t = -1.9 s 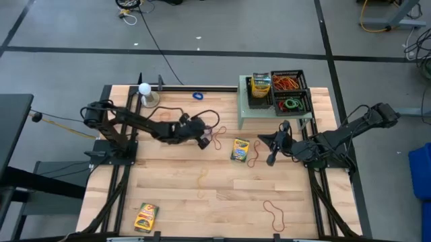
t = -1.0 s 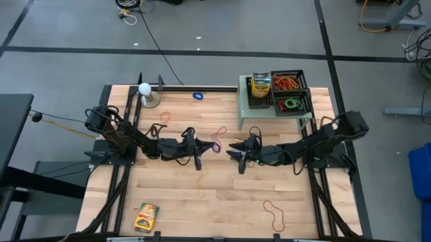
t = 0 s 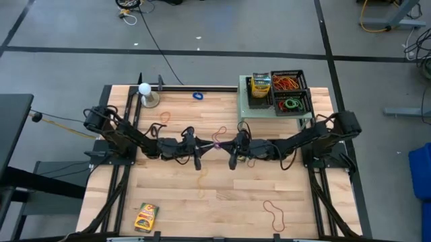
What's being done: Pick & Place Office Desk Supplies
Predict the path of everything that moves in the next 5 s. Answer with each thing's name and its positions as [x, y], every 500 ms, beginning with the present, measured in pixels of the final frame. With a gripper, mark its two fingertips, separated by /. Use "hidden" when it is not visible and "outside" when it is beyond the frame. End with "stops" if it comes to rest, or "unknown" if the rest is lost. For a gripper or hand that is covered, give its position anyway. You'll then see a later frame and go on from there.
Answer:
purple hair tie: [217, 146] [253, 125] [282, 108] [283, 104] stops
robot's left gripper: [213, 142]/[214, 145] [207, 141]/[207, 145] [202, 142]/[202, 142] stops
robot's right gripper: [219, 144]/[219, 144] [247, 138]/[248, 138] [287, 106]/[287, 106] [291, 94]/[292, 93] [286, 97]/[290, 95] [286, 103]/[289, 102] [266, 142]/[266, 142] [260, 153]/[264, 152] [254, 151]/[259, 150] [256, 154]/[257, 154] [265, 123]/[265, 123]

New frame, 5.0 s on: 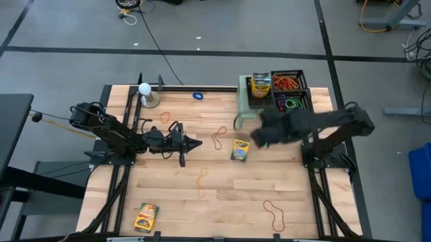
robot's right gripper: [265, 123]/[265, 123] [293, 73]/[293, 73] [301, 62]/[301, 62] [293, 74]/[295, 74] [292, 72]/[302, 70] [286, 75]/[288, 74] [288, 79]/[288, 79] [284, 80]/[284, 80] [292, 76]/[292, 75] [257, 131]/[257, 131] [244, 155]/[244, 155]

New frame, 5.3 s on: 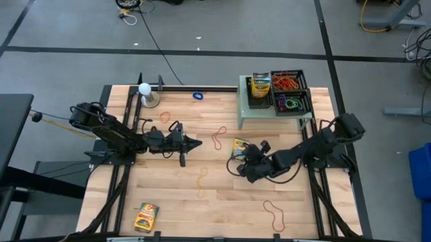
yellow and green crayon box: [240, 150] [236, 157] [230, 169] [231, 169] [233, 163] [244, 140] [256, 113] [266, 91] [263, 90] stops
robot's right gripper: [242, 151]/[242, 151] [237, 163]/[237, 163] [232, 164]/[236, 160] [234, 166]/[236, 164] [240, 157]/[240, 156] [242, 123]/[242, 123] [266, 90]/[266, 90] [272, 91]/[272, 91] [267, 93]/[267, 93] [256, 89]/[256, 89] [260, 89]/[260, 89]

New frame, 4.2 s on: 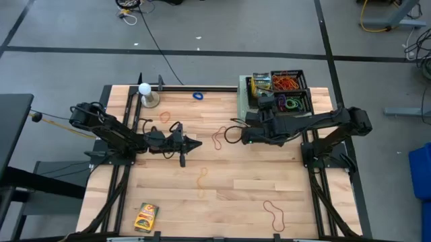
robot's left gripper: [202, 143]/[202, 144] [202, 143]/[202, 144] [202, 143]/[202, 144] [202, 143]/[202, 144] [202, 143]/[202, 144] [202, 143]/[202, 144] [202, 143]/[202, 144] [202, 143]/[202, 144] [202, 141]/[202, 141] [207, 137]/[208, 138] [213, 131]/[218, 137]
robot's right gripper: [263, 93]/[263, 93] [261, 83]/[261, 83] [261, 88]/[261, 88] [261, 89]/[261, 89] [262, 89]/[262, 89] [262, 91]/[262, 87] [263, 86]/[265, 82] [252, 100]/[252, 100] [244, 145]/[244, 145] [246, 152]/[246, 152] [247, 149]/[247, 149]

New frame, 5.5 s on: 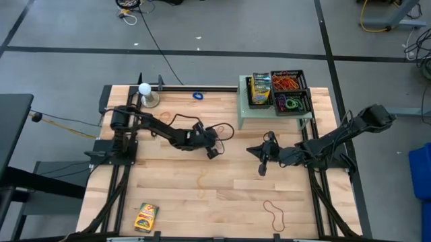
robot's left gripper: [214, 137]/[214, 138] [205, 133]/[205, 134] [212, 130]/[215, 134] [210, 131]/[213, 135] [210, 133]/[212, 137] [211, 138]/[211, 139] [210, 134]/[211, 137] [208, 130]/[210, 134] [210, 132]/[212, 135] [212, 134]/[214, 137] [209, 131]/[209, 131]

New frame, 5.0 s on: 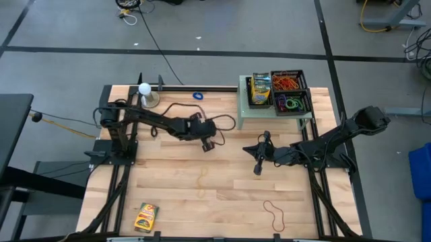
red rubber band: [213, 137] [215, 136] [219, 134] [219, 134] [219, 136] [220, 137] [225, 138] [252, 116] [276, 81] stops
robot's left gripper: [209, 131]/[209, 131] [213, 134]/[213, 134] [218, 135]/[218, 135] [219, 135]/[219, 135] [219, 137]/[219, 137] [219, 139]/[219, 139] [208, 132]/[209, 137] [204, 135]/[204, 137] stops
robot's right gripper: [243, 149]/[243, 149] [242, 147]/[242, 147] [240, 139]/[240, 139] [238, 136]/[238, 136] [215, 148]/[218, 142] [215, 140]/[215, 140] [219, 143]/[219, 143] [250, 121]/[250, 121] [292, 80]/[292, 80] [291, 77]/[291, 77] [293, 74]/[300, 68]

